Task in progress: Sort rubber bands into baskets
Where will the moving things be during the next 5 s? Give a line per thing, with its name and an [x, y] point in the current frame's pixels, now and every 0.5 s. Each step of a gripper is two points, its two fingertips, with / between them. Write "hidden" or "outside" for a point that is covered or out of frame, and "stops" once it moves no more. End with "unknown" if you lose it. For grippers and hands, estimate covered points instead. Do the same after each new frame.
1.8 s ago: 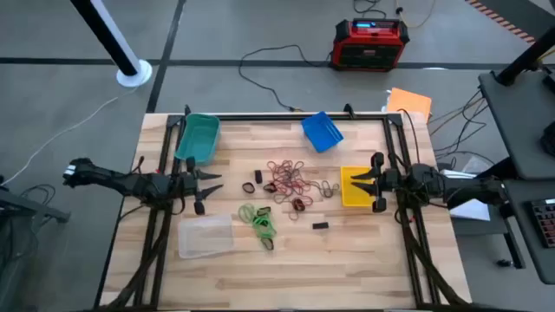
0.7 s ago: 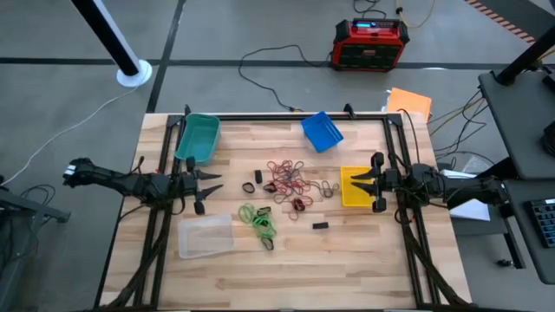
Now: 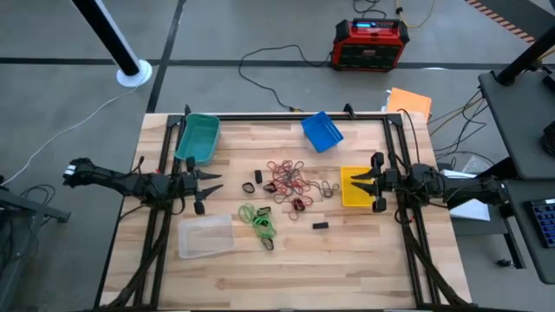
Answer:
robot's left gripper: [222, 177]/[223, 185] [222, 177]/[223, 185] [222, 177]/[223, 185] [220, 173]/[222, 181] [202, 156]/[202, 162] [231, 173]/[232, 181] [239, 178]/[241, 186] [245, 181]/[247, 189] stops
robot's right gripper: [349, 185]/[349, 182] [349, 185]/[349, 182] [349, 185]/[349, 182] [349, 184]/[349, 182] [347, 176]/[347, 174] [337, 172]/[337, 169] [320, 171]/[320, 168] [299, 170]/[299, 166] [293, 178]/[293, 174] [297, 192]/[297, 188] [297, 186]/[297, 183]

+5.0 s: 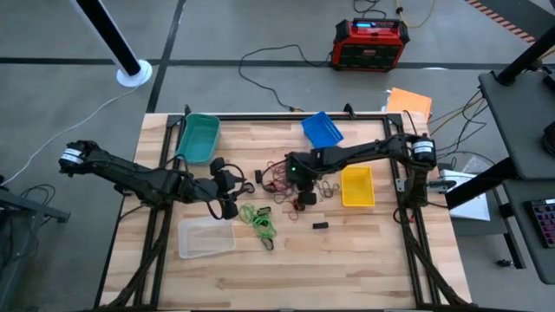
robot's right gripper: [297, 186]/[297, 183] [297, 185]/[296, 180] [297, 186]/[297, 185] [294, 181]/[294, 181] [283, 181]/[283, 181] [297, 183]/[299, 178] [302, 180]/[303, 173] [300, 184]/[301, 177] stops

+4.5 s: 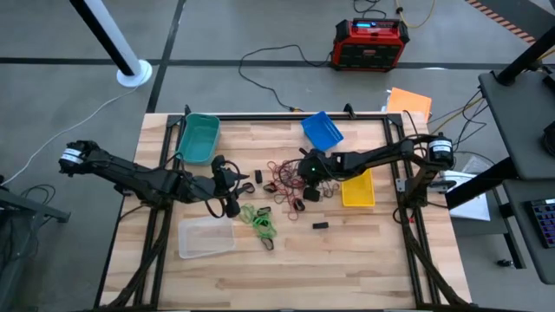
red rubber band: [294, 178] [294, 177] [294, 177] [294, 177] [294, 175] [295, 173] [295, 166] [293, 162] [287, 162] stops
robot's left gripper: [250, 177]/[252, 185] [250, 177]/[252, 185] [250, 178]/[253, 186] [254, 180]/[257, 187] [255, 179]/[257, 187] [254, 179]/[257, 187] [253, 177]/[256, 184] [254, 176]/[257, 184] [264, 173]/[268, 183] [273, 167]/[278, 179] [288, 178]/[290, 189]
robot's right gripper: [300, 179]/[300, 177] [299, 181]/[300, 175] [299, 180]/[299, 179] [298, 174]/[298, 173] [298, 167]/[298, 167] [295, 161]/[295, 161] [303, 144]/[303, 144] [293, 151]/[293, 151] [286, 148]/[286, 148] stops

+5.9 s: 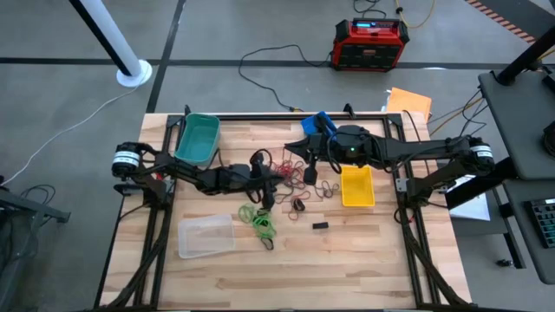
red rubber band: [286, 160] [298, 143] [298, 144] [306, 147] hidden [356, 182] stops
robot's left gripper: [287, 182]/[287, 182] [276, 200]/[276, 200] [271, 182]/[271, 182] [266, 172]/[269, 179] [267, 169]/[270, 179] [262, 162]/[266, 173] [262, 164]/[265, 175] [255, 168]/[258, 179] [248, 173]/[251, 183] [252, 171]/[255, 182] [254, 170]/[257, 181]
robot's right gripper: [287, 146]/[287, 146] [304, 128]/[304, 128] [305, 126]/[305, 126] [309, 133]/[309, 133] [343, 156]/[343, 156] [365, 170]/[365, 170] [367, 175]/[370, 172] [333, 171]/[337, 165] [298, 177]/[299, 171] [288, 186]/[288, 181] [286, 187]/[286, 183]

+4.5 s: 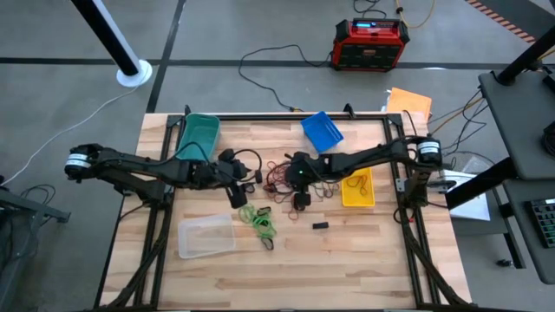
robot's left gripper: [252, 171]/[255, 182] [254, 170]/[257, 181] [255, 169]/[258, 180] [257, 168]/[260, 179] [258, 168]/[261, 179] [264, 171]/[267, 182] [276, 177]/[279, 187] [279, 170]/[283, 179] [278, 172]/[281, 179] [280, 176]/[280, 176] [282, 174]/[282, 175]
robot's right gripper: [288, 186]/[288, 181] [286, 187]/[286, 183] [285, 181]/[285, 181] [283, 170]/[283, 170] [289, 177]/[289, 177] [293, 178]/[294, 175] [295, 178]/[298, 170] stops

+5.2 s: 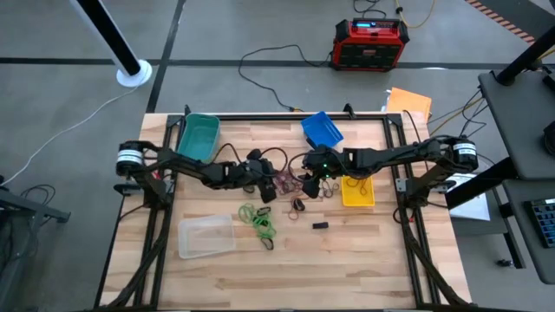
robot's left gripper: [279, 173]/[279, 173] [268, 172]/[271, 177] [274, 172]/[277, 179] [277, 179]/[279, 183] [273, 173]/[275, 177] [278, 184]/[279, 189] [278, 182]/[279, 186] [279, 183]/[279, 183] [275, 184]/[275, 184] [277, 180]/[277, 186] [276, 176]/[276, 182]

